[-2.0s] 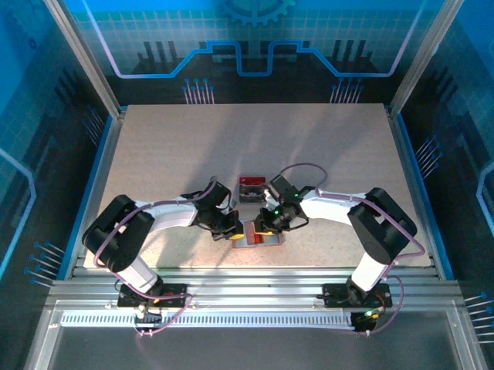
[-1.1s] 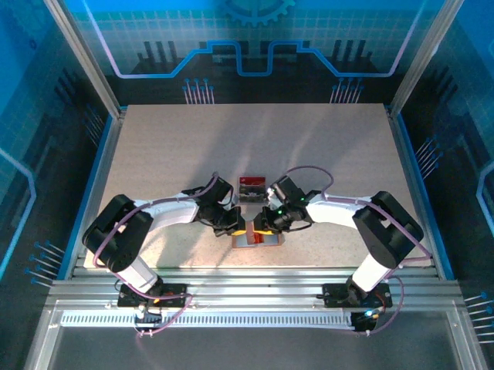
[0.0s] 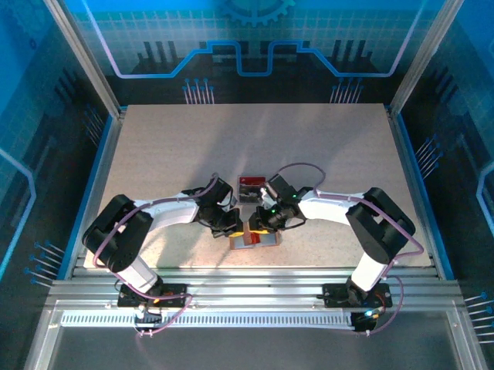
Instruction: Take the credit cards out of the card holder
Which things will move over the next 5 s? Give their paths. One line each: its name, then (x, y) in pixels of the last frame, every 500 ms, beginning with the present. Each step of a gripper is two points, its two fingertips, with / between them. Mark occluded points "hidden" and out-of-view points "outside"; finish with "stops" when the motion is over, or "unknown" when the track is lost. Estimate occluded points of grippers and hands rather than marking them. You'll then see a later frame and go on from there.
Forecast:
robot's right gripper: (251, 230)/(256, 231) (251, 234)/(256, 234) (252, 232)/(257, 233) (252, 233)/(257, 235) (250, 233)/(255, 234) (252, 232)/(257, 234) (251, 233)/(255, 234) (251, 233)/(254, 234) (253, 232)/(254, 232) (262, 231)/(262, 232) (267, 231)/(267, 231)

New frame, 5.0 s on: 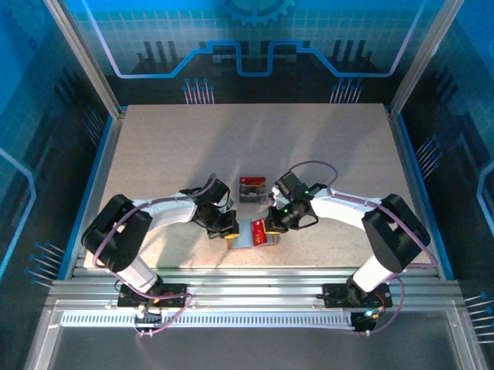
red credit card: (259, 232) (259, 232) (259, 232) (260, 226) (264, 205) (262, 187) (251, 174) (252, 177) (254, 181) stops
robot's left gripper: (237, 235)/(237, 235) (237, 235)/(237, 235) (237, 235)/(237, 235) (238, 231)/(238, 231) (232, 220)/(232, 220) (219, 223)/(220, 222) (215, 227)/(216, 227) (214, 227)/(215, 227) (213, 228)/(214, 227) (209, 229)/(215, 225) (194, 218)/(218, 209)
robot's right gripper: (267, 231)/(267, 231) (263, 229)/(265, 230) (262, 230)/(264, 231) (264, 227)/(265, 227) (269, 204)/(269, 204) (269, 182)/(269, 182) (254, 170)/(254, 170) (254, 175)/(254, 175) (256, 180)/(256, 177) (261, 170)/(264, 163) (288, 186)/(304, 165)

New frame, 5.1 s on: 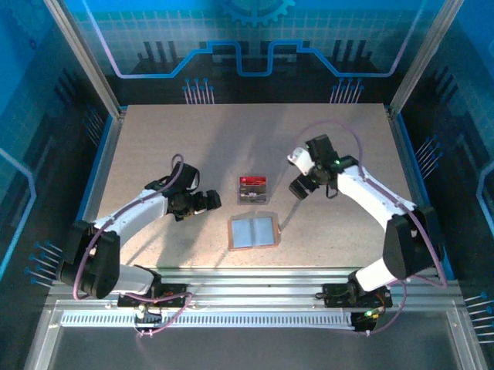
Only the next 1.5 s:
robot's left gripper: (191, 213)/(216, 205) (171, 185)/(198, 185) (160, 178)/(187, 179) (162, 174)/(187, 174)
robot's right gripper: (296, 188)/(315, 169) (326, 182)/(351, 180) (319, 177)/(345, 173) (318, 174)/(344, 170)

